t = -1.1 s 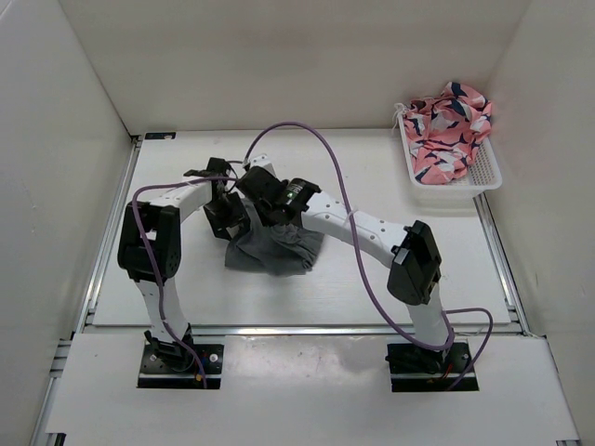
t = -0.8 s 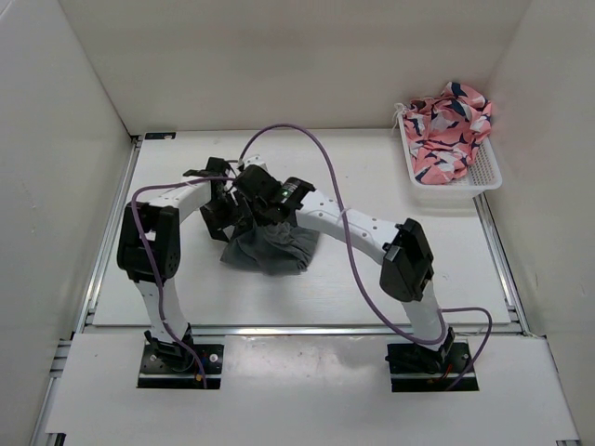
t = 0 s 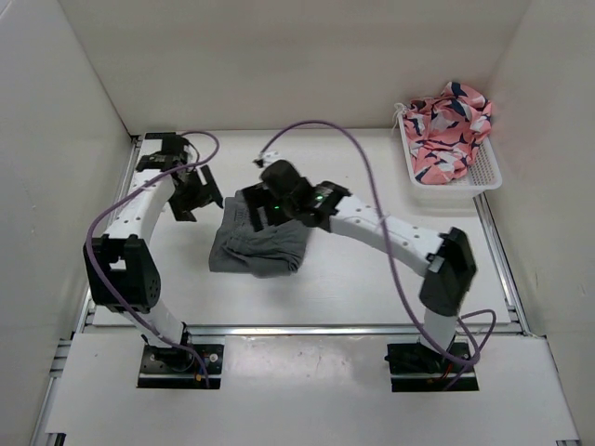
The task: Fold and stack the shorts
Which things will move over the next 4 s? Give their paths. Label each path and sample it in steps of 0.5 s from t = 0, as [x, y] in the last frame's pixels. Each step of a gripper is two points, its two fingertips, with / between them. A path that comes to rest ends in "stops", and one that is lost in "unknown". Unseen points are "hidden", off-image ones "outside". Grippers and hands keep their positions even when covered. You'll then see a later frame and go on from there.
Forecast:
grey shorts: [260, 236] [260, 236] [258, 234] [270, 233] [281, 231] [281, 231] [286, 230] [292, 228] [292, 228]
robot's left gripper: [197, 219]/[222, 206] [243, 234]/[251, 232] [246, 225]/[247, 225] [259, 215]/[260, 215] [244, 232]/[265, 226] [262, 201]/[262, 201] [263, 202]/[263, 202] [231, 168]/[256, 161] unknown
robot's right gripper: [253, 219]/[280, 208] [306, 222]/[329, 230] [289, 234]/[290, 235] [311, 222]/[312, 222] [329, 225]/[353, 228] [324, 211]/[324, 211] [316, 217]/[320, 217] [354, 169]/[386, 176] unknown

